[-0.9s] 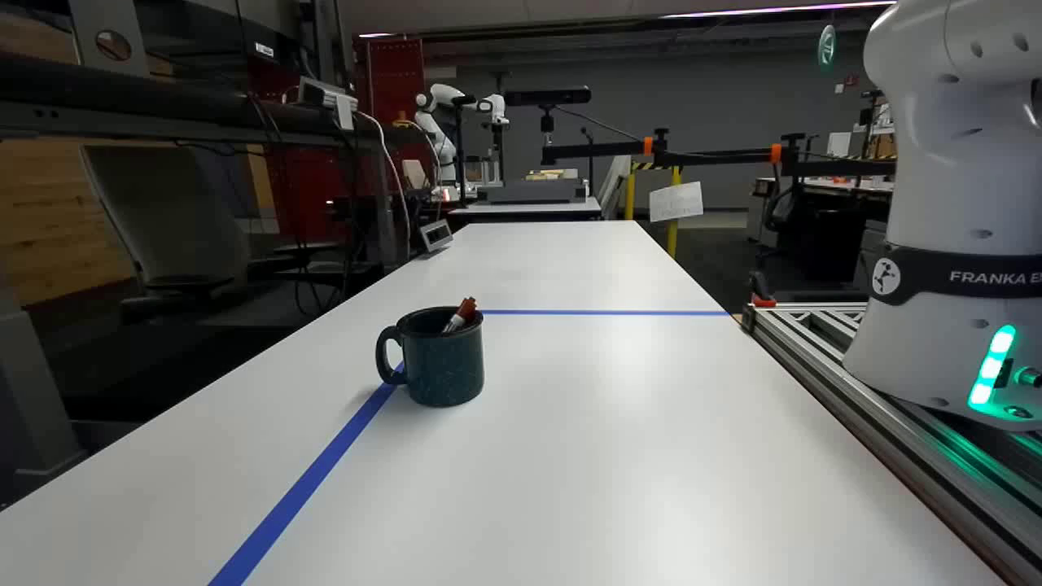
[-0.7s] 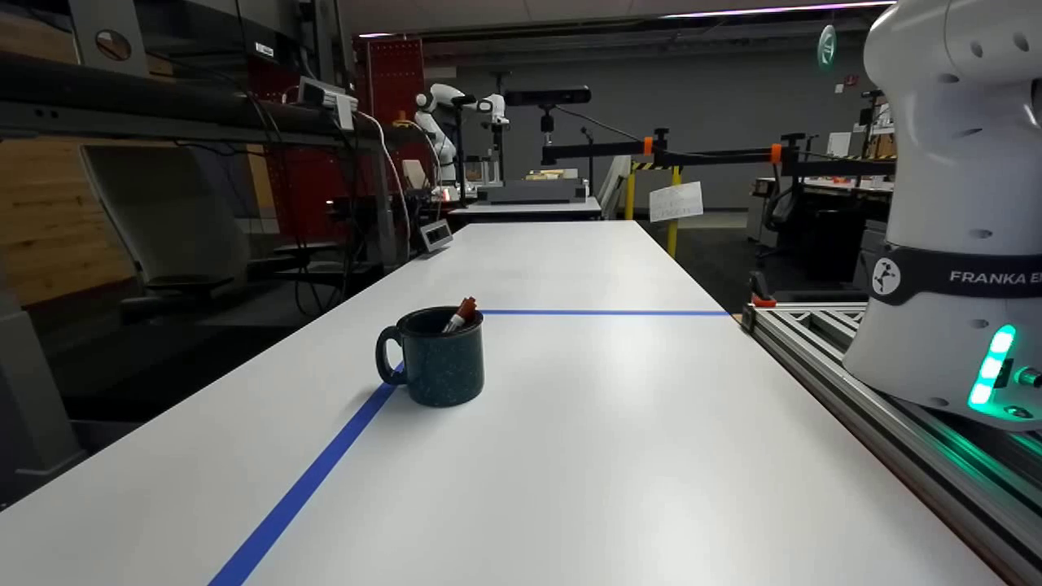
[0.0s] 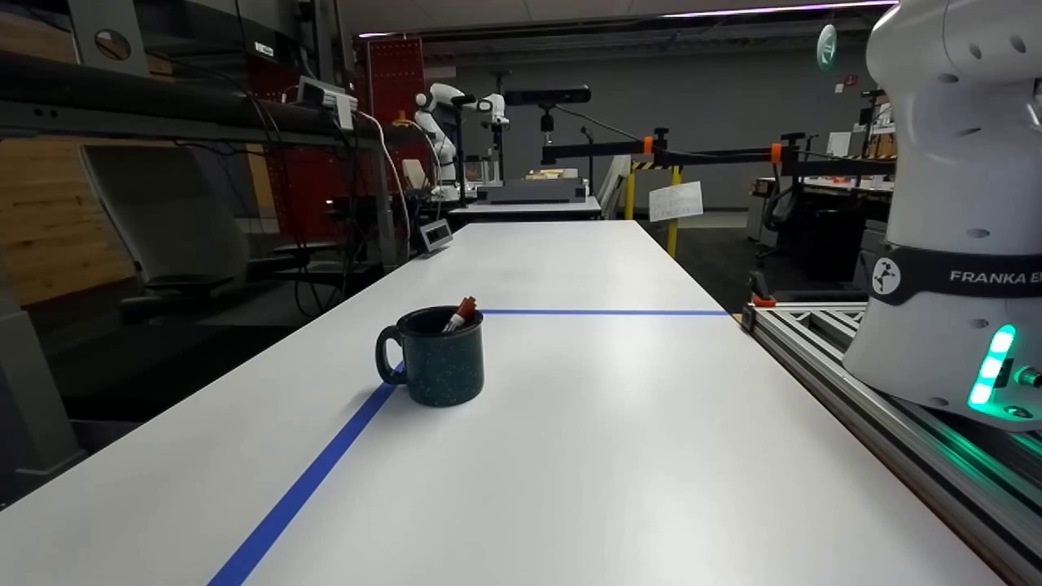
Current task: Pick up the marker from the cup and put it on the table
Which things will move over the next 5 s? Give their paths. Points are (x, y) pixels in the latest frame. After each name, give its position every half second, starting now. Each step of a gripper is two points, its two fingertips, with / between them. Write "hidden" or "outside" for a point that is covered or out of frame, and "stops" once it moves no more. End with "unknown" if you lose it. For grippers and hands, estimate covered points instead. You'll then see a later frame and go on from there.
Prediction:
gripper: outside (523, 78)/(523, 62) (426, 153)/(433, 169) (418, 194)/(436, 209) (420, 204)/(440, 214) (431, 224)/(453, 235) (434, 259)/(456, 272) (435, 285)/(446, 293) (432, 304)/(443, 313) (433, 320)/(442, 328) (443, 330)/(453, 339)

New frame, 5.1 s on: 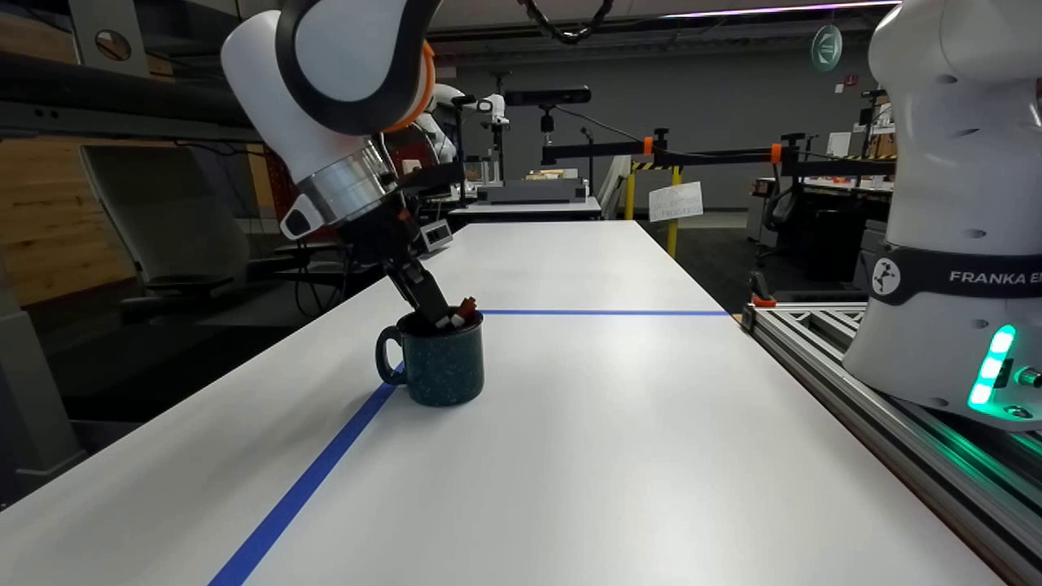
red-capped marker: (445, 334) (441, 310) (459, 291) (487, 272) (507, 271) (505, 318) (519, 353) (527, 378) (529, 392) stops
gripper: (445, 331)/(454, 339) (444, 318)/(449, 322) (442, 263)/(446, 266) (474, 251)/(476, 257) (514, 267)/(513, 274) (501, 313)/(500, 320) (523, 351)/(523, 358) (530, 376)/(537, 394) (528, 350)/(540, 378) (523, 279)/(514, 289) (546, 209)/(533, 220)

